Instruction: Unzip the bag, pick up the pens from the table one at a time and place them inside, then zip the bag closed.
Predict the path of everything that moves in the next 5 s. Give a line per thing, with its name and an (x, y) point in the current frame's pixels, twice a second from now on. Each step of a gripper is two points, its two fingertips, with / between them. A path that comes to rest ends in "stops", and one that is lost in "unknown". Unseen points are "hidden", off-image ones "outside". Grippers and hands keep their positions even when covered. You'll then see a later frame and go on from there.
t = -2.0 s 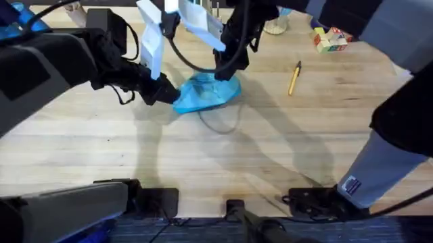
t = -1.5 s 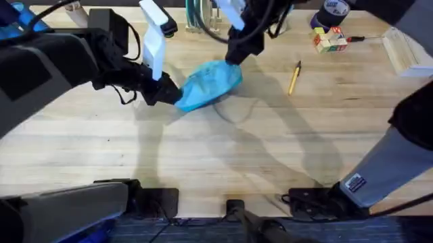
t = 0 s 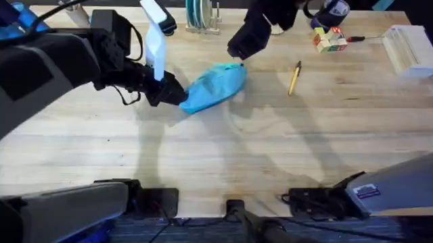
robot's right gripper: (227, 47)/(242, 17) (228, 56)/(242, 27) (224, 66)/(238, 41) (219, 69)/(232, 47) (219, 74)/(229, 59) (222, 68)/(226, 63) (225, 65)/(225, 65) (218, 64)/(218, 63) (204, 69)/(204, 69) (199, 73)/(199, 73) (207, 63)/(222, 38)

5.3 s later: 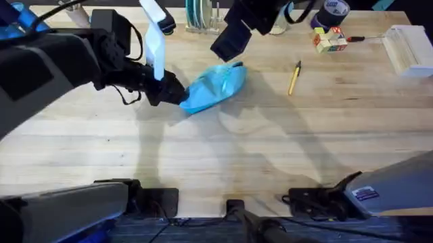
robot's right gripper: (215, 49)/(234, 18) (228, 43)/(252, 8) (227, 66)/(259, 60) (222, 63)/(255, 65) (220, 65)/(252, 69) (213, 72)/(243, 78) (207, 68)/(236, 75) (214, 72)/(228, 75) (220, 71)/(227, 73) (225, 70)/(228, 71) (226, 70)/(226, 70)

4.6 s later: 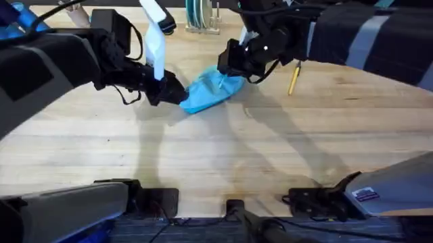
robot's left gripper: (189, 93)/(189, 93) (189, 93)/(189, 93) (189, 94)/(189, 94) (189, 94)/(189, 94) (189, 94)/(189, 94) (189, 92)/(189, 93) (188, 92)/(189, 93) (185, 83)/(198, 104) (178, 69)/(194, 94) (166, 67)/(187, 101) (166, 69)/(187, 103)
robot's right gripper: (225, 70)/(227, 71) (225, 70)/(225, 70) (206, 78)/(206, 78) (199, 86)/(200, 86) (190, 88)/(190, 88) (178, 97)/(181, 93) (207, 85)/(228, 54) (215, 77)/(236, 45) (224, 85)/(238, 50) (227, 68)/(229, 25) (229, 66)/(230, 22)

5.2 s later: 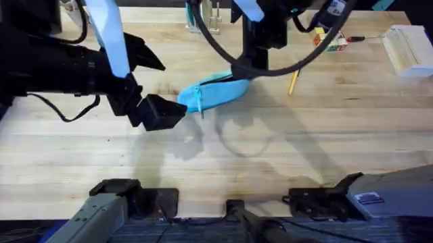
robot's right gripper: (229, 65)/(229, 22) (236, 66)/(236, 66) (230, 79)/(230, 79) (223, 77)/(223, 77) (217, 79)/(217, 79) (216, 82)/(215, 81) (221, 97)/(212, 72) (226, 89)/(216, 60) (245, 87)/(234, 52) (277, 56)/(285, 18) (306, 35)/(334, 20)

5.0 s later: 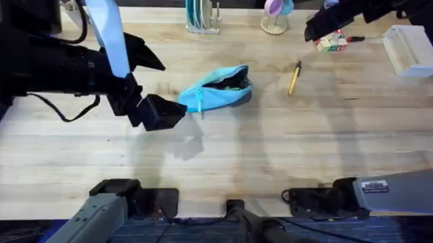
robot's right gripper: (306, 35)/(334, 20) (303, 31)/(333, 24) (303, 33)/(333, 26) (293, 59)/(323, 59) (297, 58)/(328, 59) (288, 65)/(316, 69) (282, 69)/(308, 76) (276, 74)/(303, 79) (287, 76)/(297, 79) (294, 77)/(295, 78) (293, 78)/(293, 78)

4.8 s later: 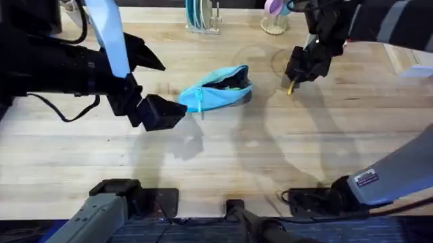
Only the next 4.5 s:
yellow pen with black tip: (294, 78) (288, 65) (269, 64) (258, 63) hidden hidden hidden hidden hidden (225, 95)
robot's right gripper: (295, 78)/(295, 78) (288, 61)/(289, 61) (271, 62)/(271, 62) (264, 72)/(264, 72) (255, 79)/(255, 78) (239, 87)/(239, 87) (224, 93)/(224, 93) (226, 105)/(214, 86) (228, 109)/(212, 81) (225, 99)/(219, 63)

